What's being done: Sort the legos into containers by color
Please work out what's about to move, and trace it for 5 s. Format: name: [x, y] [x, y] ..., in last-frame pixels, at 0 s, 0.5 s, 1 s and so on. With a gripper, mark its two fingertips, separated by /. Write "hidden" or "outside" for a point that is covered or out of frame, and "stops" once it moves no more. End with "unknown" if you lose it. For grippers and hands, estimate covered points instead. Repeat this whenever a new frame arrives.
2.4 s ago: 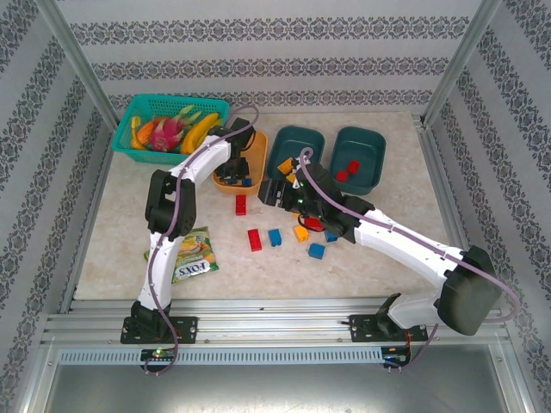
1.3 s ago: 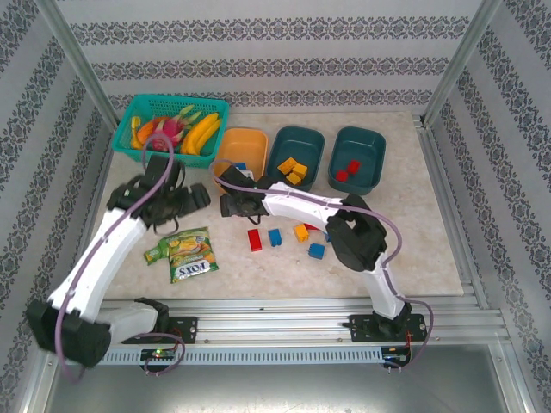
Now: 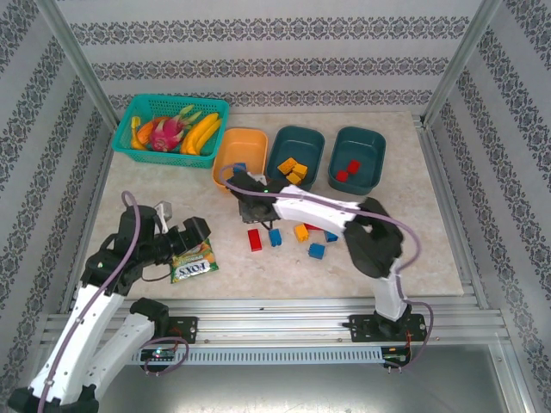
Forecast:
blue lego brick: [275, 237] [275, 237] [275, 237] [275, 237] [275, 237] [275, 237] [272, 231] [266, 215] [255, 189] [247, 167] [250, 171]
robot's left gripper: [186, 243]/[209, 229] [244, 200]/[268, 191] [277, 187]/[302, 181] [271, 189]/[297, 185] [264, 211]/[287, 207] [268, 234]/[289, 231] [269, 238]/[285, 235] [272, 237]/[280, 236] [247, 182]/[256, 180] [249, 168]/[256, 166] [244, 169]/[252, 168]
robot's right gripper: [251, 213]/[260, 212] [331, 177]/[340, 180] [357, 171]/[364, 175] [351, 174]/[365, 184] [338, 145]/[356, 156] [324, 236]/[341, 242] [321, 239]/[337, 246] [320, 238]/[337, 245] [298, 224]/[315, 229] [284, 208]/[301, 212] [289, 209]/[307, 213]

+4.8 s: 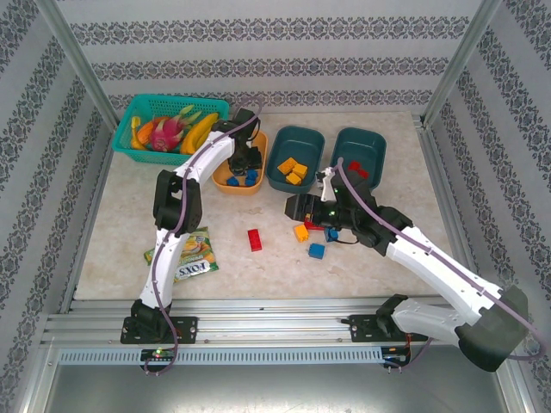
small yellow lego brick: [300, 232] [300, 232] [300, 232] [300, 232] [300, 232] [299, 231] [297, 217] [296, 195] [296, 176] [300, 167] [304, 159]
robot's left gripper: [247, 171]/[255, 169] [240, 169]/[254, 167] [226, 151]/[250, 144] [211, 229]/[234, 221] [206, 244]/[226, 233] [208, 241]/[229, 230] [209, 241]/[229, 230] [210, 241]/[230, 230] [226, 199]/[246, 186] [238, 179]/[257, 166] [239, 180]/[258, 168]
robot's right gripper: [285, 207]/[303, 211] [298, 215]/[318, 220] [297, 229]/[317, 231] [291, 236]/[310, 234] [294, 237]/[310, 234] [289, 231]/[308, 227] [287, 230]/[300, 227] [292, 228]/[298, 227] [292, 164]/[300, 165] [298, 151]/[306, 152] [296, 156]/[310, 158]

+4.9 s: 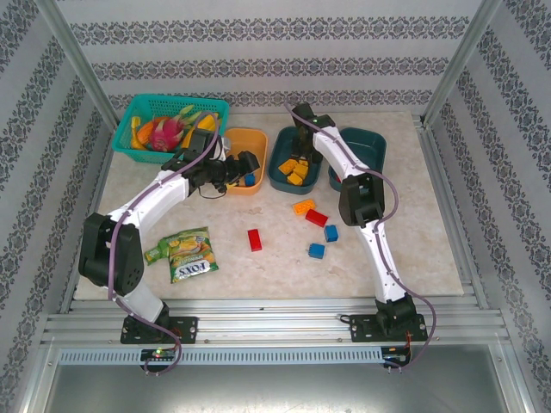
red lego brick: [255, 240] [255, 240] [255, 240] [255, 240] [268, 226] [322, 169] [348, 148] [351, 150] stops
robot's left gripper: [239, 180]/[258, 167] [226, 193]/[246, 181] [202, 231]/[223, 221] [194, 249]/[215, 238] [196, 249]/[216, 238] [242, 204]/[262, 194] [287, 180]/[307, 173] [296, 176]/[316, 169] [296, 197]/[318, 196] [299, 236]/[322, 243] [303, 248]/[326, 257]
robot's right gripper: [298, 158]/[310, 160] [287, 137]/[305, 140] [257, 223]/[280, 219] [252, 243]/[268, 239] [254, 235]/[261, 233] [329, 162]/[336, 164] [344, 144]/[350, 147] [348, 147]/[358, 153] [352, 135]/[364, 142] [354, 221]/[369, 230] [365, 263]/[381, 274]

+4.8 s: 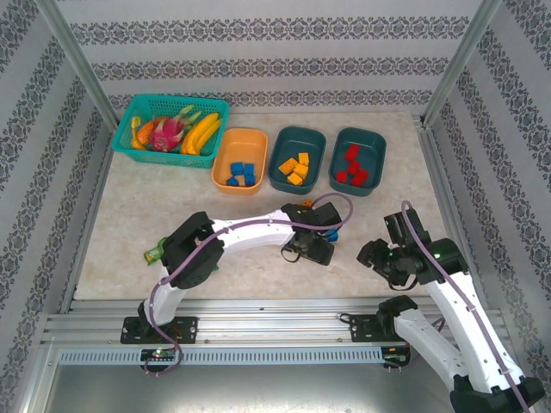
red lego brick: hidden hidden [317, 218] hidden [317, 218] [317, 218] [317, 218] [317, 218] [325, 206] [337, 185] [348, 174]
robot's left gripper: [299, 249]/[323, 258] [310, 250]/[323, 255] [297, 232]/[309, 236] [249, 162]/[261, 161] [235, 153]/[246, 151] [233, 160]/[249, 156] [227, 150]/[249, 143] [224, 229]/[245, 221] [221, 234]/[241, 225] [247, 212]/[267, 203] [289, 169]/[308, 161]
robot's right gripper: [363, 259]/[379, 270] [366, 263]/[381, 275] [338, 245]/[351, 256] [289, 207]/[301, 215] [278, 185]/[291, 192] [307, 184]/[324, 190] [311, 215]/[333, 208] [310, 223]/[327, 213] [313, 219]/[318, 216] [331, 183]/[338, 181] [364, 151]/[370, 152]

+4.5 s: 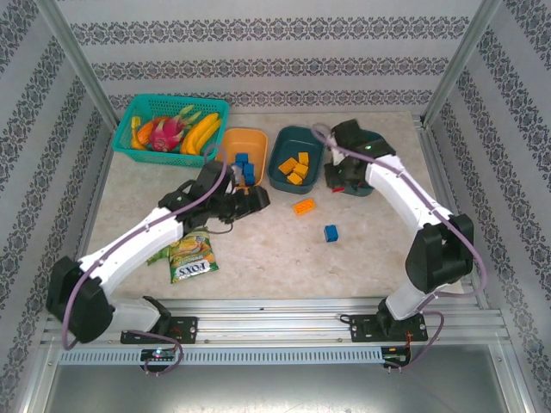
red lego brick: [337, 185] [348, 174] [358, 163] [365, 157] stops
blue lego brick: [331, 233] [331, 233] [331, 233] [331, 233] [331, 233] [331, 233] [331, 234] hidden hidden [249, 150] [257, 154]
robot's left gripper: [247, 211]/[268, 202] [290, 168]/[309, 160] [297, 167]/[315, 159] [303, 176]/[325, 171] [309, 209]/[334, 208] [317, 231]/[343, 233] [322, 234]/[340, 235] [323, 230]/[334, 231] [280, 168]/[290, 166] [245, 147]/[253, 145] [248, 152]/[259, 148]
robot's right gripper: [332, 181]/[339, 180] [364, 151]/[370, 152] [363, 153]/[373, 154] [361, 135]/[378, 139] [360, 202]/[379, 211] [358, 249]/[377, 262] [359, 257]/[377, 270] [356, 256]/[374, 269] [324, 231]/[341, 240] [293, 192]/[309, 202] [294, 191]/[310, 201]

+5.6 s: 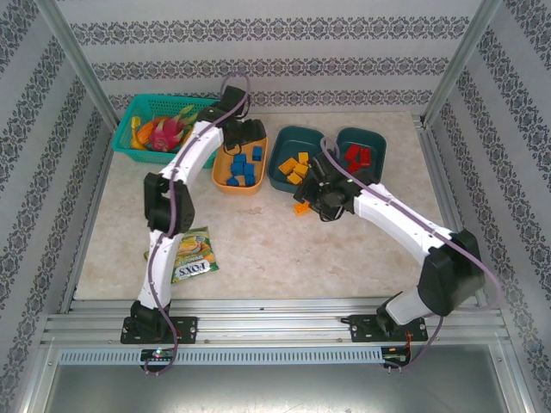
long yellow lego brick: [304, 206] [304, 206] [304, 206] [305, 211] [302, 192] [295, 154] [291, 146] stops
robot's left gripper: [240, 143]/[260, 136] [212, 186]/[235, 176] [195, 216]/[216, 206] [196, 217]/[217, 207] [207, 206]/[228, 194] [234, 161]/[254, 148] [241, 148]/[261, 136] [233, 154]/[254, 142] [203, 179]/[227, 169] [153, 205]/[186, 193] [145, 222]/[177, 218]
robot's right gripper: [301, 198]/[317, 209] [292, 201]/[310, 214] [297, 200]/[313, 213] [302, 205]/[309, 211] [297, 191]/[305, 195] [289, 147]/[297, 151] [290, 140]/[298, 145] [290, 132]/[303, 140] [315, 164]/[342, 174] [370, 197]/[403, 208] [372, 207]/[403, 211]

